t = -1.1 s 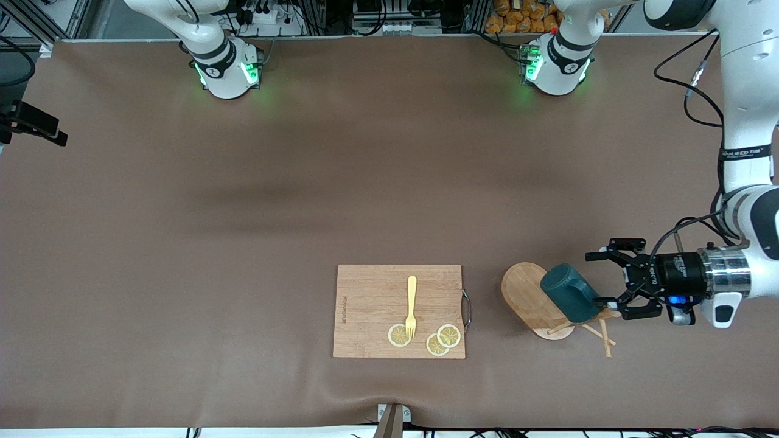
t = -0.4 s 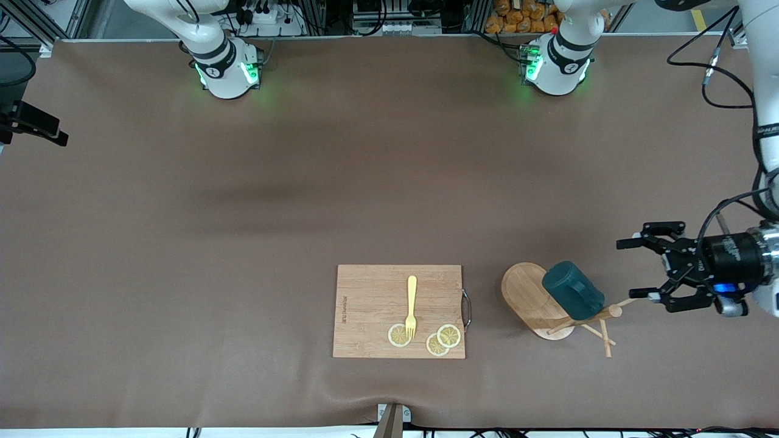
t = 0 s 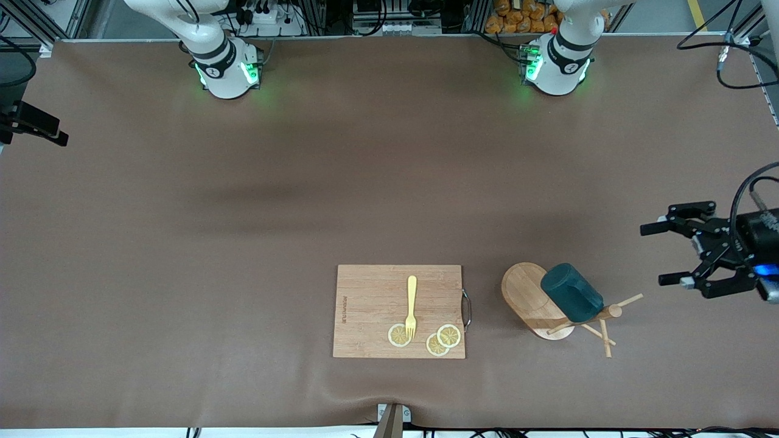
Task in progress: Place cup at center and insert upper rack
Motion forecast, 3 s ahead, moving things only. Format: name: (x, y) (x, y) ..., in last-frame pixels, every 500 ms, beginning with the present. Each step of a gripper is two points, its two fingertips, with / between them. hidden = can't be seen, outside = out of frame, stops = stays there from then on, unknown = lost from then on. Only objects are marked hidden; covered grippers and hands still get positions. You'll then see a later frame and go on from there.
robot's left gripper: (659, 279)/(641, 233) (674, 240)/(659, 198) (617, 209)/(629, 176) (644, 189)/(676, 167) (670, 161)/(717, 151) (669, 155)/(718, 149) (662, 147)/(711, 140)
robot's right gripper: (12, 139)/(64, 141) (15, 139)/(67, 141) (18, 140)/(70, 141) (19, 140)/(70, 142) (22, 141)/(73, 142) (27, 141)/(79, 141) (37, 135)/(87, 135)

